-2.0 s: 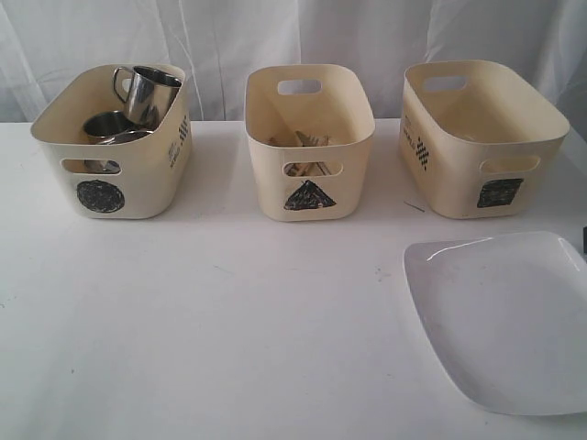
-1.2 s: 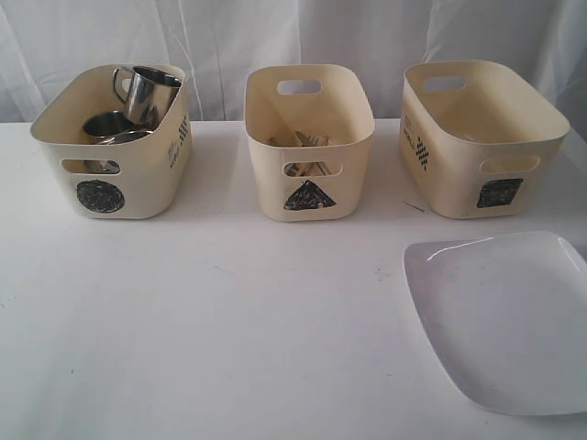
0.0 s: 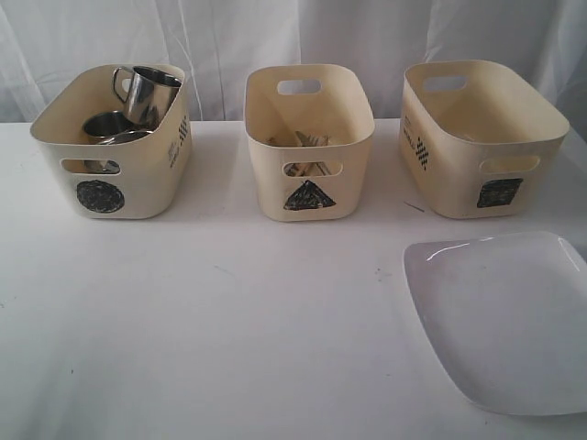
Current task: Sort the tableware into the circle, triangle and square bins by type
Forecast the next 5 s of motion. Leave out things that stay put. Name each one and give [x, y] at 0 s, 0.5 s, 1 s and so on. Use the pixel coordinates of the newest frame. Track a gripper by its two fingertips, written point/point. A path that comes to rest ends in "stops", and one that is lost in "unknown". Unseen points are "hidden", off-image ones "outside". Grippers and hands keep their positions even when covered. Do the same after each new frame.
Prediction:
white square plate: [523, 319] [523, 319] [523, 319] [523, 319] [523, 319] [515, 321] [487, 324] [450, 324] [445, 314] [441, 295] [430, 257]
robot's right gripper: outside outside outside outside outside outside outside [575, 324]/[579, 327] [568, 290]/[572, 294] [566, 261]/[570, 264] [566, 218]/[570, 221]

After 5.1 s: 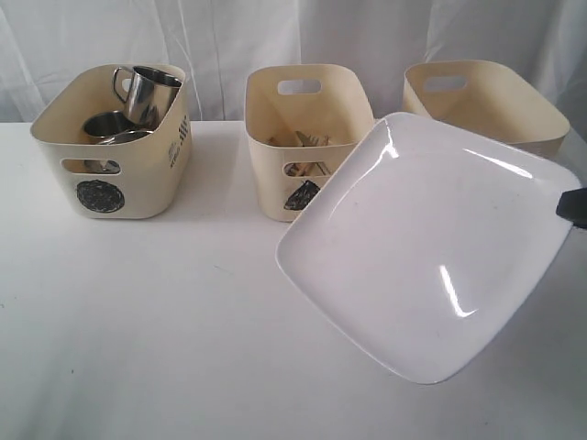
white square plate: [427, 245] [444, 158] [520, 71] [557, 32] [569, 16] [555, 17] [531, 42] [515, 70] [507, 76] [509, 82] [510, 89]
robot's right gripper: [563, 208]/[567, 211] [583, 108]/outside outside outside outside outside outside outside [576, 1]/outside outside outside

